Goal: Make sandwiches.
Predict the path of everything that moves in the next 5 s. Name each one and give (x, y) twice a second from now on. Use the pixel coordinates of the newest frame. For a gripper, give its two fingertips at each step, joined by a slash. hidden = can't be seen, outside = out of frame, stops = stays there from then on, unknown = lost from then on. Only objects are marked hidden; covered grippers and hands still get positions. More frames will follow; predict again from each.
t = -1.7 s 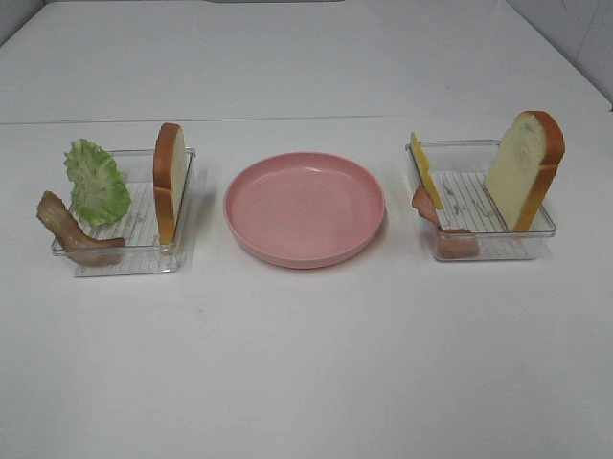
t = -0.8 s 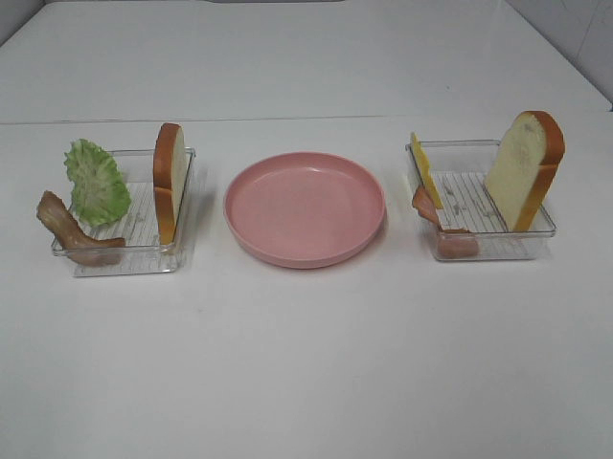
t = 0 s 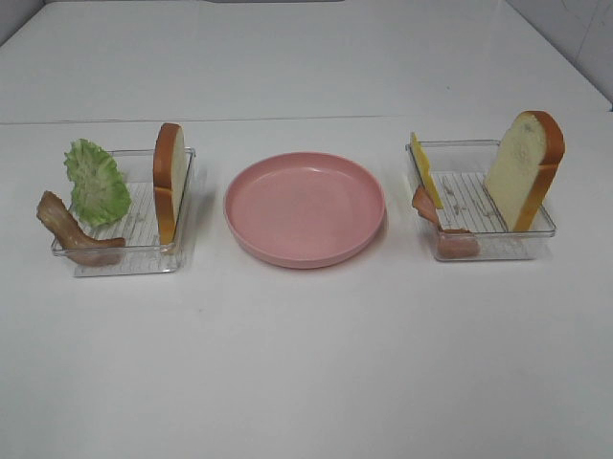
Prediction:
white bread slice: (170, 183) (170, 183) (170, 183) (170, 183) (170, 183) (170, 183) (170, 183) (168, 183) (164, 171) (190, 113) (252, 100)
left gripper: outside outside outside outside (80, 112)/(160, 112) (128, 126)/(205, 134) (135, 149)/(197, 158) (151, 163)/(183, 168) (149, 143)/(171, 149) (163, 81)/(187, 87) (214, 74)/(237, 75)

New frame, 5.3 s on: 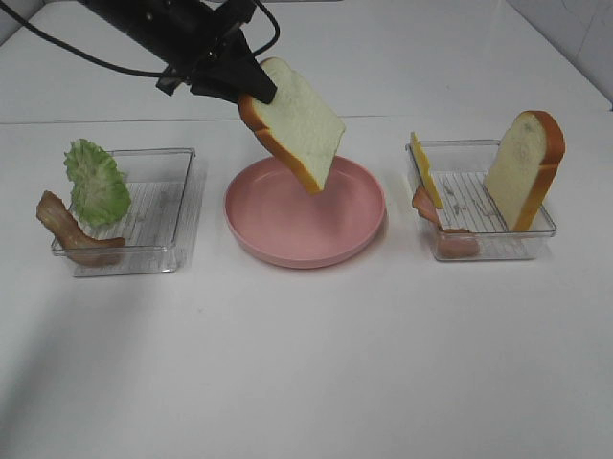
white bread slice: (292, 124) (305, 170) (314, 182) (326, 189) (319, 195) (308, 197) (304, 201) (302, 206) stops
left gripper: (251, 103)/(271, 99) (268, 151)/(285, 146) (276, 164)/(295, 158) (286, 172)/(311, 163) (269, 179)/(318, 157) (256, 171)/(306, 163) (246, 140)/(297, 146) (193, 113)/(250, 121) (96, 100)/(159, 103) (7, 92)/(75, 90) (34, 156)/(95, 155)

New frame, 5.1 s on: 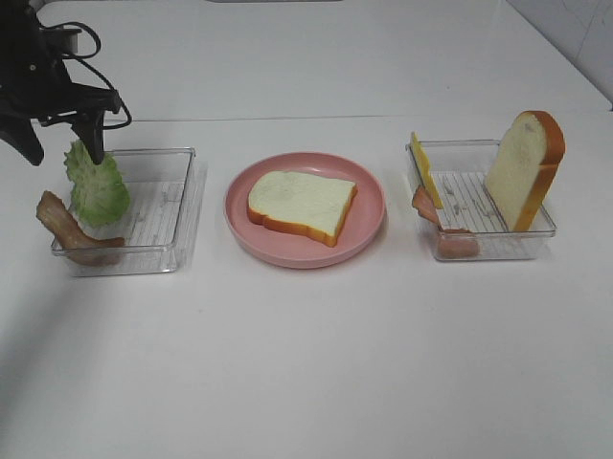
green lettuce leaf: (98, 183) (98, 183) (102, 174) (126, 146) (202, 159) (277, 171) (326, 183) (308, 191) (303, 193) stops
left gripper: (37, 164)/(98, 164) (66, 169)/(104, 168) (87, 154)/(95, 157) (120, 122)/(129, 124) (194, 137)/(202, 137) (267, 152)/(276, 150) (312, 167)/(320, 163) (283, 174)/(301, 171) (247, 165)/(289, 165) (172, 134)/(225, 146) (120, 115)/(178, 124)

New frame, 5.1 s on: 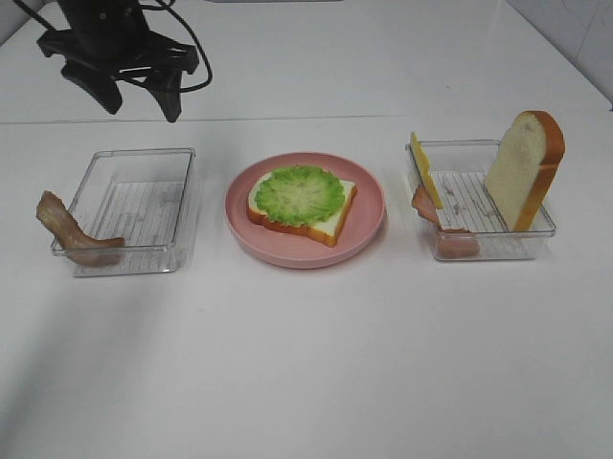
brown bacon strip: (75, 235) (75, 235) (75, 235) (75, 235) (75, 235) (79, 229) (85, 221) (123, 182) (225, 80) (287, 102) (335, 171)
left gripper: (114, 113)/(172, 121) (29, 185)/(84, 190) (8, 211)/(61, 213) (19, 214)/(70, 214) (30, 217)/(79, 215) (44, 210)/(80, 209) (58, 200)/(79, 201) (104, 161)/(114, 162) (212, 63)/(222, 61) (277, 88)/(287, 85) (327, 158)/(336, 155)

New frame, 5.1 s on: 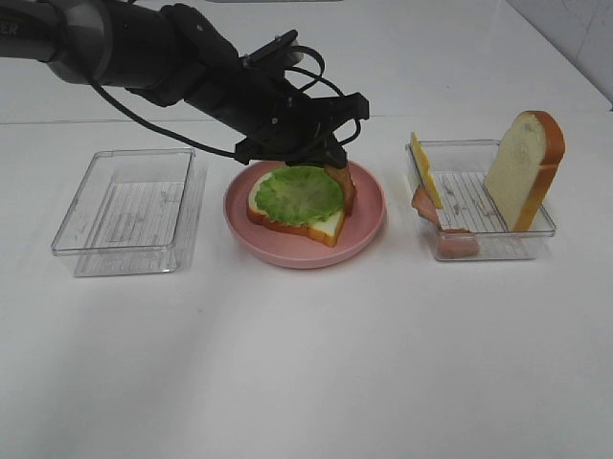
brown bacon strip: (341, 180) (331, 182) (319, 188) (313, 193) (310, 196) stops
left gripper: (333, 167)/(343, 164) (313, 169)/(322, 165) (290, 177)/(300, 174) (278, 182)/(300, 182) (238, 165)/(277, 168) (191, 143)/(248, 147) (96, 117)/(166, 134) (15, 77)/(85, 100) outside outside outside

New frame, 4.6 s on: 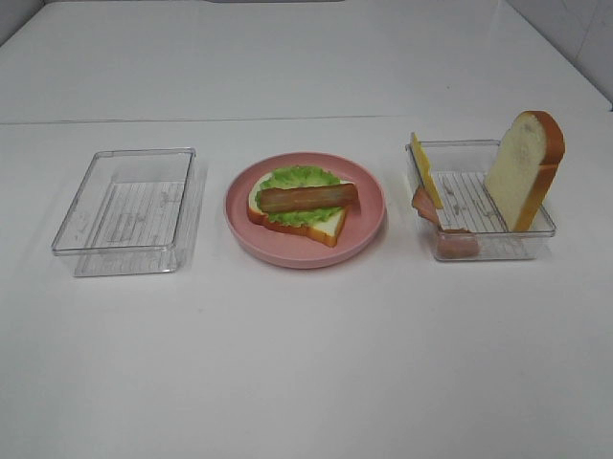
pinkish bacon strip: (443, 228) (443, 228) (443, 228) (443, 228) (443, 228) (443, 228) (443, 228) (446, 228) (450, 228) (443, 190) (392, 146)
right gripper: outside outside outside outside (449, 150)/(515, 147) (410, 182)/(470, 181) (404, 209)/(455, 209) (416, 217)/(443, 217) (428, 219)/(434, 218) (432, 176)/(439, 176) (395, 125)/(402, 129)

